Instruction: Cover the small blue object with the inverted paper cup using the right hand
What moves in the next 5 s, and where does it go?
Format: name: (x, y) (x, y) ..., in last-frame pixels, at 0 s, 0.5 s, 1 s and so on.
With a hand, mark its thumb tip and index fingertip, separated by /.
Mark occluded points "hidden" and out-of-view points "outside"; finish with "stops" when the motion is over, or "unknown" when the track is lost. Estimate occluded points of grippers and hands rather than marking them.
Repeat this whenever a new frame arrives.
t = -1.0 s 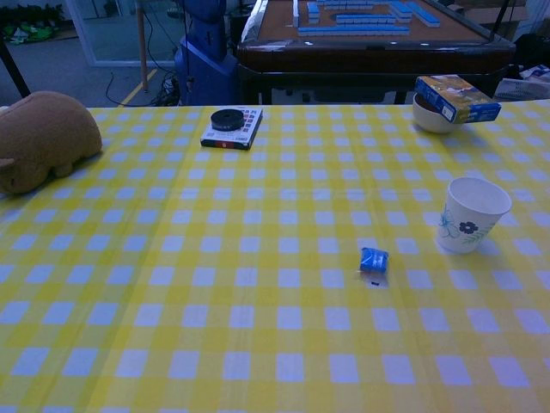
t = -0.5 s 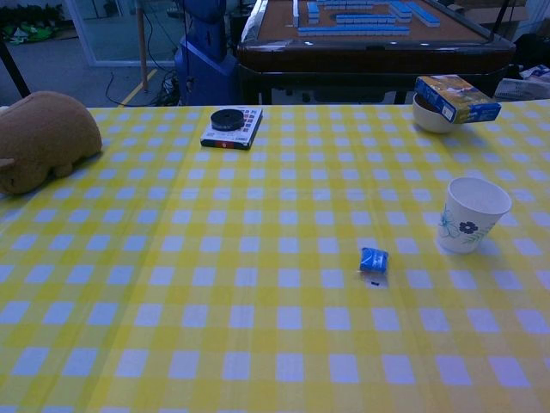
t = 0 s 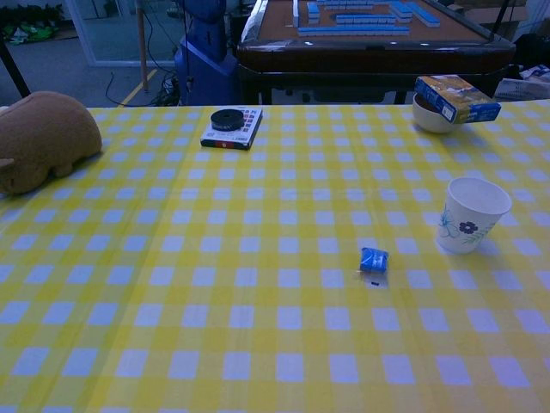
white floral paper cup: (470, 215) (470, 215) (470, 215) (470, 215) (470, 214) (465, 200) (463, 192) (470, 196) (475, 201) stops
right robot hand: outside (542, 201)/(480, 132) (519, 216)/(458, 152) (490, 228)/(439, 174) (475, 228)/(449, 193) (474, 205)/(456, 168) (489, 169)/(465, 132) (503, 153)/(478, 103) (504, 160)/(477, 101) (486, 185)/(460, 132) (469, 204)/(453, 163)

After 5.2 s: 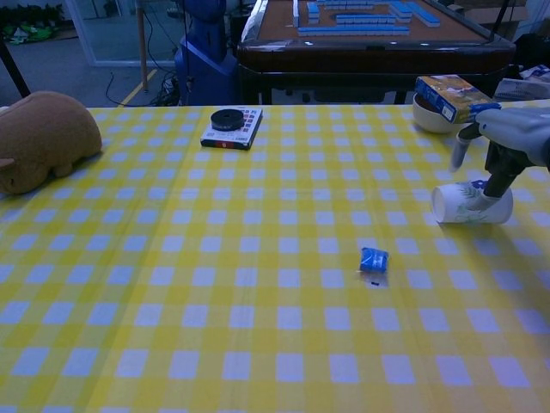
white floral paper cup: (473, 200) (473, 200) (474, 201) (475, 202) (448, 179) (408, 173) (387, 199) (375, 222) (369, 241) (375, 243) (378, 244)
right robot hand: (466, 206)/(453, 170) (457, 213)/(445, 179) (450, 215)/(442, 182) (443, 216)/(440, 183) (418, 182)/(420, 149) (395, 164)/(394, 131) (386, 188)/(381, 155) (375, 213)/(374, 180) (369, 233)/(367, 198) (382, 232)/(367, 181) (431, 223)/(411, 161)

